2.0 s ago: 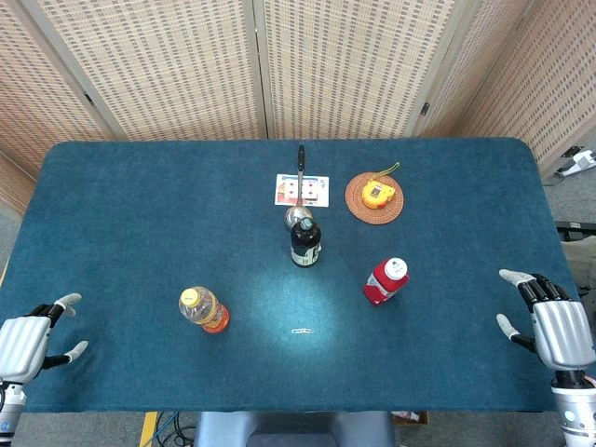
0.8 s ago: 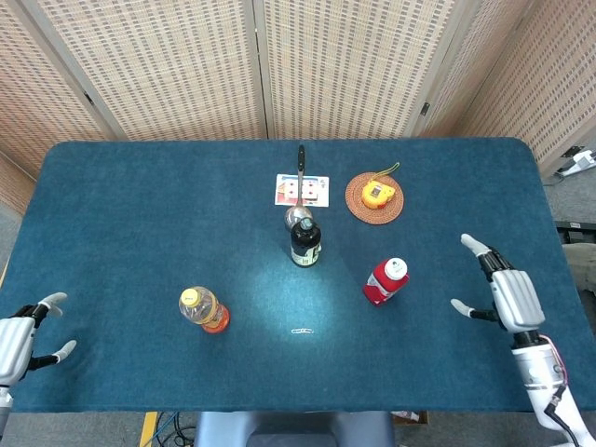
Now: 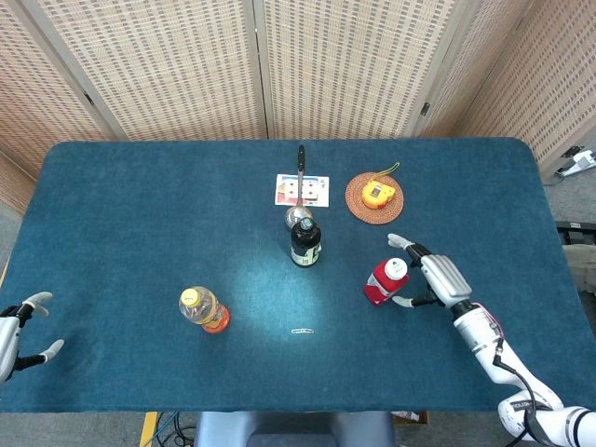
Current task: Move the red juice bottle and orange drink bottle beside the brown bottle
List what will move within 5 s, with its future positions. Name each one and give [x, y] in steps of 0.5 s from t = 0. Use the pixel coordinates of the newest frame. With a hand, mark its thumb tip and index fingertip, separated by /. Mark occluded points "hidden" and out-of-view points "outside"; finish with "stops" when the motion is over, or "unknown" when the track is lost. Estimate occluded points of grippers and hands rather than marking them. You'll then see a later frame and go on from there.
red juice bottle with white cap: [385, 281] [385, 281] [388, 276] [389, 257] [383, 247] [372, 250] stops
left robot hand: [62, 341]/[52, 295] [59, 342]/[48, 295] [58, 342]/[46, 295] [56, 341]/[43, 295] [52, 341]/[40, 296] [51, 343]/[39, 297] [51, 344]/[39, 298] [66, 343]/[54, 296] [96, 338]/[86, 288] [144, 337]/[132, 273] [182, 332]/[174, 267]
right robot hand: [393, 298]/[388, 236] [386, 303]/[376, 247] [385, 295]/[380, 256] [384, 275]/[382, 239] [375, 264]/[375, 230] [367, 266]/[365, 225] [372, 266]/[373, 206] [417, 290]/[415, 225] [479, 326]/[483, 257] [489, 334]/[498, 266] [498, 331]/[510, 262]

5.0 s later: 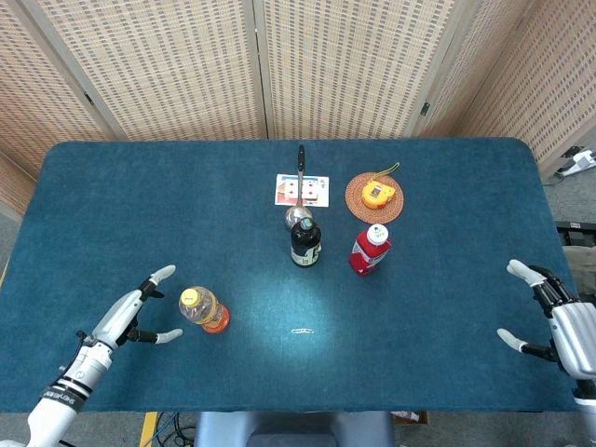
orange drink bottle with yellow cap: [204, 309] [204, 309] [204, 308] [202, 302] [204, 282] [212, 252] [219, 231] [222, 227] stops
left robot hand: [182, 332]/[174, 267] [203, 328]/[198, 266] [214, 324]/[212, 269] [216, 312]/[213, 271] [219, 290]/[214, 256] [227, 259]/[223, 227] [235, 238]/[230, 207] [237, 234]/[229, 189] [237, 238]/[227, 180] [225, 243]/[213, 185] [189, 263]/[177, 203]
right robot hand: [498, 331]/[510, 262] [499, 329]/[513, 260] [500, 328]/[514, 259] [500, 328]/[515, 258] [501, 327]/[515, 257] [505, 323]/[521, 254] [508, 321]/[526, 251] stops

